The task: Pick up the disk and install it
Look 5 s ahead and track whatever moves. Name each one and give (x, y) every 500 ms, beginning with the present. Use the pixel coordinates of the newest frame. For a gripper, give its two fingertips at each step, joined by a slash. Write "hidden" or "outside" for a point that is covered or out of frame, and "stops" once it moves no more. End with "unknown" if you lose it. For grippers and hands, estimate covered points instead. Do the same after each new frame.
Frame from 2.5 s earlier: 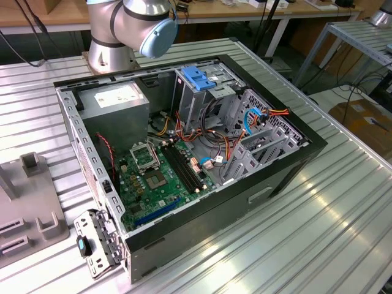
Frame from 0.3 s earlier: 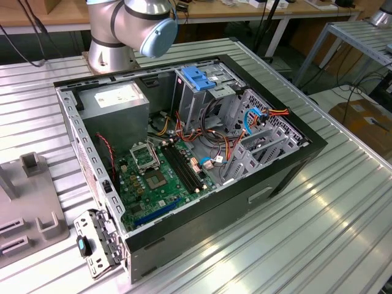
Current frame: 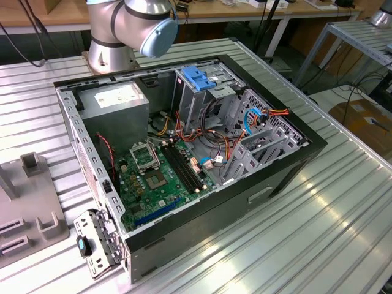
hard disk in blue caddy: hidden hidden hidden hidden hidden hidden (2, 85) (2, 83) (2, 81) (2, 79) (3, 73)

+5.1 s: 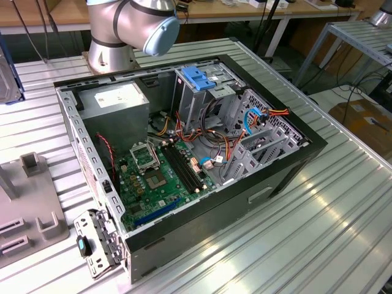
hard disk in blue caddy: (3, 71) (6, 61) (9, 53) (20, 51) (32, 49) (44, 48) (62, 46) (77, 45) (91, 43) (102, 42) (112, 41)
gripper: outside outside outside outside (19, 19)/(22, 27) (32, 18)/(36, 26) (52, 16)/(56, 24) (66, 15)/(71, 23) (83, 14)/(88, 22) (95, 14)/(100, 21) (106, 13)/(112, 20)

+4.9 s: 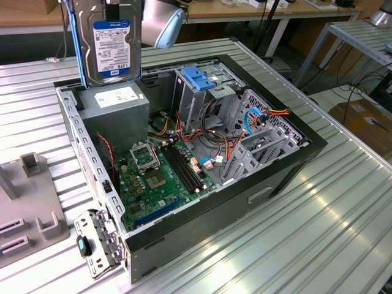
hard disk in blue caddy: (110, 41) (117, 40) (125, 40) (128, 39) (137, 39) (146, 38) (152, 37) (158, 36) (163, 36) (168, 35) (173, 35)
gripper: (103, 13)/(109, 20) (114, 13)/(120, 20) (119, 12)/(125, 19) (123, 12)/(130, 19) (130, 12)/(137, 18) (143, 11)/(149, 17) (150, 10)/(156, 17) (154, 10)/(161, 17) (162, 10)/(169, 16) (167, 9)/(174, 16) (172, 9)/(179, 15)

